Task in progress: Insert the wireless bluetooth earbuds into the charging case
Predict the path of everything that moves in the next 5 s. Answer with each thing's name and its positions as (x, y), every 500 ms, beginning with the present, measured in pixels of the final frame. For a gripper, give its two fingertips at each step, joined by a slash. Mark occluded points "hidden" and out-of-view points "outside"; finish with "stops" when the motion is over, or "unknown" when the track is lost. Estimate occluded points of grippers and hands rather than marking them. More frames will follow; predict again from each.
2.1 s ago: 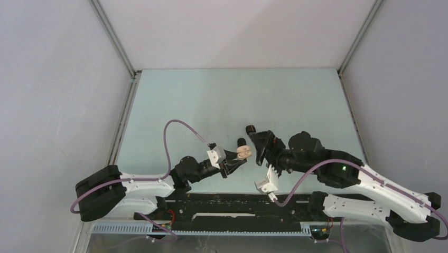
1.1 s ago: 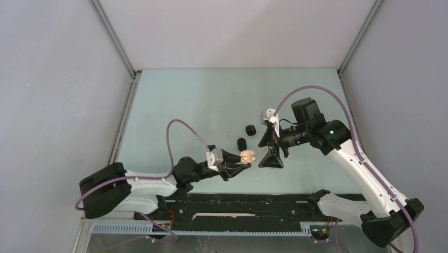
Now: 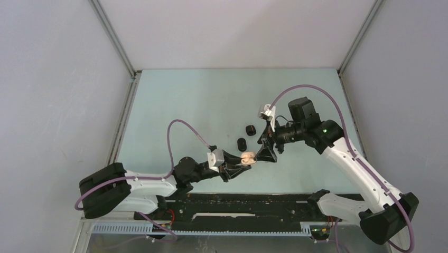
pink charging case: (249, 158) (243, 152) (237, 146) (236, 147) (235, 147) (235, 147) (235, 147) (235, 148) (237, 149) (242, 149) (245, 146)
pink earbud: hidden hidden (266, 152) (266, 152) (266, 152) (266, 152) (266, 152) (266, 151) (264, 142) (262, 123) (254, 128)
robot's left gripper: (250, 162)/(251, 166) (243, 153)/(245, 157) (238, 150)/(240, 154) (238, 151)/(240, 155) (237, 152)/(239, 155) (237, 152)/(239, 155) (237, 152)/(239, 155) (237, 152)/(239, 155) (238, 154)/(240, 157) (241, 156)/(243, 159) (248, 149)/(250, 153)
robot's right gripper: (254, 158)/(258, 143) (266, 145)/(272, 139) (268, 149)/(277, 149) (262, 147)/(269, 147) (265, 149)/(271, 149) (267, 151)/(271, 151) (267, 151)/(271, 150) (266, 150)/(268, 150) (261, 141)/(261, 141) (263, 121)/(263, 121) (256, 131)/(256, 130)

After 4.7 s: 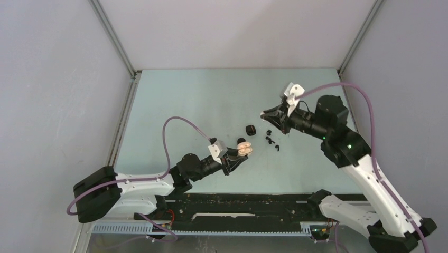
pink earbud: (262, 113) (248, 141) (244, 143) (240, 145) (239, 145) (238, 147) (238, 147) (238, 148) (238, 149) (240, 152) (241, 156)
robot's right gripper: (262, 113)/(262, 113) (248, 139)/(248, 139) (242, 142)/(242, 141) (239, 144)/(240, 144) (239, 143)/(239, 143) (238, 145)/(238, 145) (237, 147)/(238, 144) (236, 151)/(238, 146) (237, 153)/(239, 143) (241, 154)/(245, 128) (244, 165)/(247, 143)

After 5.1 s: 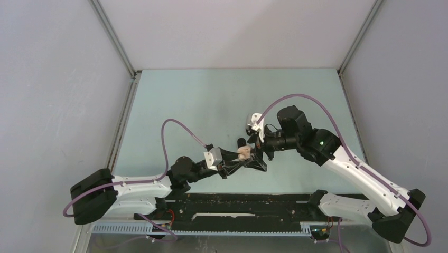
pink charging case: (244, 152) (243, 154) (245, 156) (246, 158) (242, 147) (236, 140) (231, 141) (229, 138) (225, 138) stops
robot's left gripper: (247, 156)/(249, 160) (246, 158)/(248, 162) (247, 159)/(248, 163) (247, 159)/(249, 164) (245, 153)/(247, 156) (226, 147)/(229, 148) (232, 148)/(235, 148) (229, 144)/(232, 143) (213, 141)/(221, 141) (198, 130)/(215, 132) (190, 132)/(209, 136)
robot's right gripper: (244, 164)/(247, 143) (244, 158)/(250, 140) (246, 166)/(248, 146) (250, 175)/(248, 153) (275, 136)/(284, 123) (274, 147)/(286, 141) (274, 141)/(286, 133) (271, 145)/(281, 136) (269, 146)/(279, 137) (264, 148)/(275, 139) (245, 137)/(256, 128)

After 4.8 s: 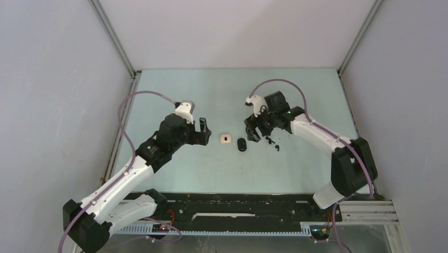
black charging case with gold trim: (251, 130) (251, 130) (251, 130) (251, 130) (251, 130) (251, 131) (252, 138) (250, 146) (249, 147) (248, 147) (247, 150)
robot's left gripper: (191, 128)/(210, 132) (187, 135)/(207, 137) (181, 137)/(201, 138) (176, 133)/(196, 133) (184, 132)/(202, 131) (193, 130)/(209, 130) (212, 133)/(221, 131) (233, 142)/(238, 139) (242, 143)/(246, 141) (245, 148)/(248, 147) (245, 152)/(246, 152)
robot's right gripper: (249, 138)/(259, 129) (246, 133)/(258, 126) (245, 133)/(255, 127) (247, 132)/(255, 128) (248, 132)/(255, 128) (250, 135)/(256, 130) (250, 138)/(255, 131) (247, 150)/(250, 142) (247, 151)/(250, 143) (247, 150)/(250, 142) (252, 151)/(257, 136)

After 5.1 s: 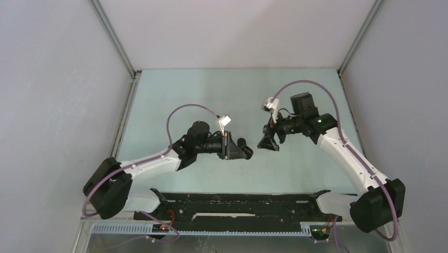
black charging case with gold trim: (247, 152) (253, 157) (254, 159) (254, 166) (254, 169) (253, 167) (252, 166) (251, 164) (248, 157) stops
robot's left gripper: (245, 156)/(246, 156) (251, 163)/(251, 166) (254, 161)/(255, 163) (254, 171)/(255, 174) (254, 171)/(254, 174) (253, 170)/(253, 173) (251, 171)/(251, 175) (250, 169)/(251, 173) (247, 162)/(248, 165) stops
robot's right gripper: (258, 146)/(263, 133) (261, 157)/(261, 150) (257, 162)/(257, 159) (258, 172)/(257, 168) (258, 172)/(257, 168) (257, 171)/(257, 166) (257, 157)/(257, 153) (273, 136)/(276, 130) (283, 124)/(287, 121) (274, 136)/(277, 134) (270, 142)/(272, 139)

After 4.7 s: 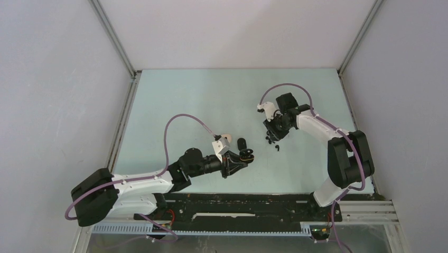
black charging case with gold trim: (247, 155) (247, 156) (247, 156) (247, 157) (247, 157) (247, 157) (250, 153) (251, 149) (248, 146) (246, 142) (246, 143)
black earbud: (277, 147) (277, 147) (277, 147) (277, 147) (277, 147) (278, 144) (277, 132) (272, 131) (266, 136) (261, 137) (254, 140)
robot's left gripper: (246, 160)/(247, 163) (246, 160)/(247, 163) (246, 161)/(247, 164) (246, 161)/(248, 164) (246, 161)/(248, 164) (246, 162)/(247, 165) (250, 158)/(251, 161) (251, 154)/(252, 157) (249, 151)/(251, 154) stops
robot's right gripper: (272, 139)/(273, 138) (269, 142)/(272, 140) (273, 145)/(277, 142) (275, 148)/(279, 144) (276, 148)/(278, 145) (276, 147)/(278, 145) (277, 123)/(279, 121) (275, 131)/(276, 128) (264, 135)/(266, 131) (258, 137)/(259, 134) (253, 140)/(254, 136)

